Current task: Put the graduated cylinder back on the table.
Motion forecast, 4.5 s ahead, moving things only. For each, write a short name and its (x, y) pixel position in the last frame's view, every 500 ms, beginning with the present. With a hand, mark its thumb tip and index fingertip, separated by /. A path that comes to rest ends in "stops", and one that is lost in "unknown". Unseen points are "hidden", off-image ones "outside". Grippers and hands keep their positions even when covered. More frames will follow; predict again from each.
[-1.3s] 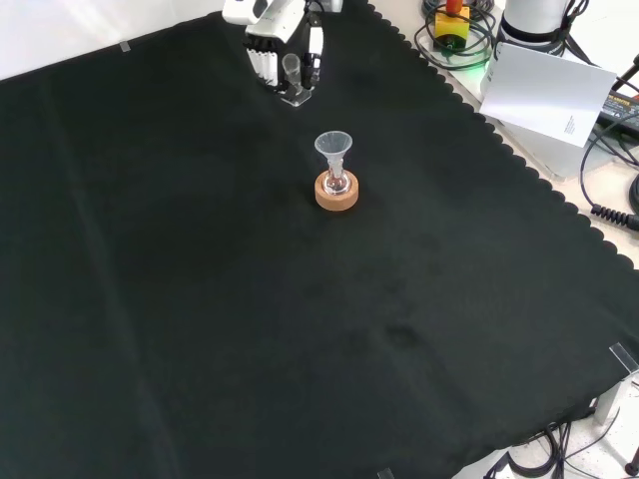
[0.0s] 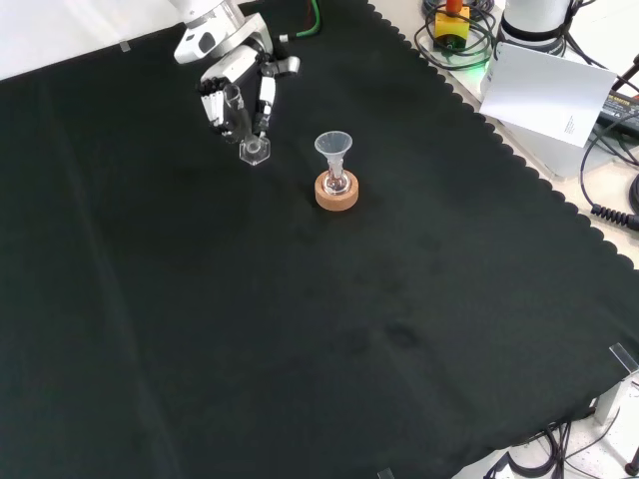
clear graduated cylinder: (245, 125) (235, 137) (225, 149) (208, 156) (205, 155) stops
five-fingered robot hand: (258, 134)/(231, 138) (248, 147)/(221, 150) (239, 161)/(212, 164) (221, 168)/(196, 171) (218, 169)/(193, 173) (218, 167)/(193, 174) (221, 165)/(190, 173) (222, 158)/(177, 167) (218, 140)/(159, 144) (220, 116)/(158, 116)

